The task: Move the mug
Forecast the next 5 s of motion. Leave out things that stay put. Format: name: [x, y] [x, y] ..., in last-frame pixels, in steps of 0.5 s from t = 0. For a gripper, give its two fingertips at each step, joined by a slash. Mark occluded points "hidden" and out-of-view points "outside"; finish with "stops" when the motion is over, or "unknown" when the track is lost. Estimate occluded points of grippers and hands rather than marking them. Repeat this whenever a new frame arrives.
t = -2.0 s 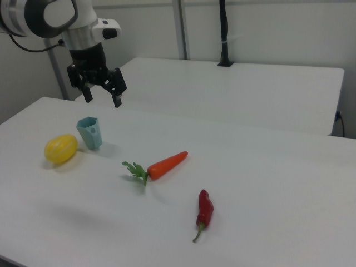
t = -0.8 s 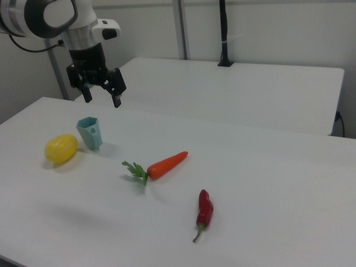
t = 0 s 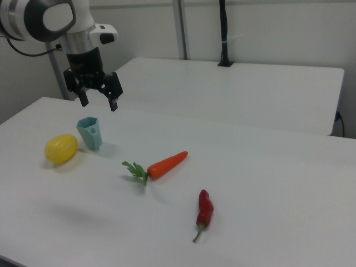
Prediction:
teal mug: [90, 133] [90, 133] [90, 133] [90, 133] [90, 133] [90, 133] [90, 133] [90, 133] [90, 133] [89, 132] [86, 120]
gripper: [114, 110]/[87, 106] [112, 110]/[85, 106] [109, 116]/[79, 116] [118, 112]/[89, 116] [113, 119]/[87, 125] [107, 127]/[85, 133] [107, 135]/[91, 140] [106, 136]/[92, 140] [100, 135]/[91, 138] [99, 135]/[92, 138] [99, 124]/[93, 127]

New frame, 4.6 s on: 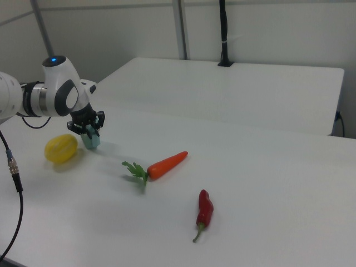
teal mug: [88, 132] [86, 118] [84, 104] [83, 101] [88, 118] [106, 148] [124, 179] [131, 185] [135, 188] stops
gripper: [98, 135]/[92, 137] [99, 120]/[93, 122] [92, 101]/[84, 103] [84, 107]/[76, 107] [78, 122]/[70, 121] [91, 166]/[84, 164] [117, 190]/[111, 189] [131, 197]/[125, 196] [132, 201]/[125, 199] [135, 205]/[118, 199] [129, 176]/[111, 170]

